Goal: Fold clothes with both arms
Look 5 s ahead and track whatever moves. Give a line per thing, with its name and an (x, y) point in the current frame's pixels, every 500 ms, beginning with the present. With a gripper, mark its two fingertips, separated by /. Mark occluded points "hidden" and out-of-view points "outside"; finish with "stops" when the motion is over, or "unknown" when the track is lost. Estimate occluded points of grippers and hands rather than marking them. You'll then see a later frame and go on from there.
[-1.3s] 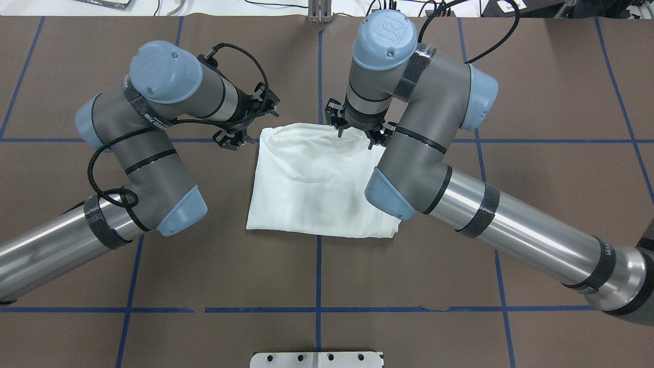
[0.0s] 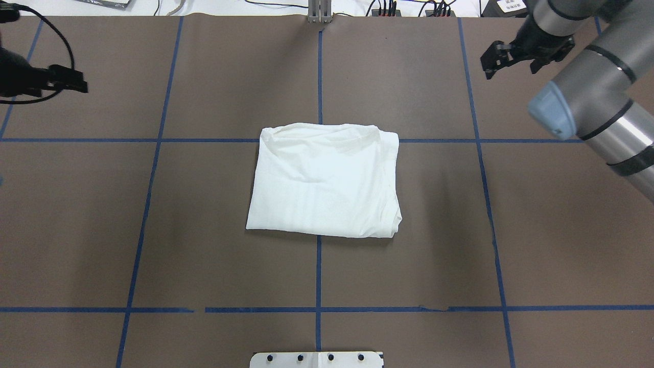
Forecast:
robot's left gripper: (44, 92)/(86, 89) outside outside outside outside outside outside outside outside outside outside
robot's right gripper: (486, 77)/(528, 72) (602, 90)/(643, 81) outside outside outside outside outside outside outside outside outside

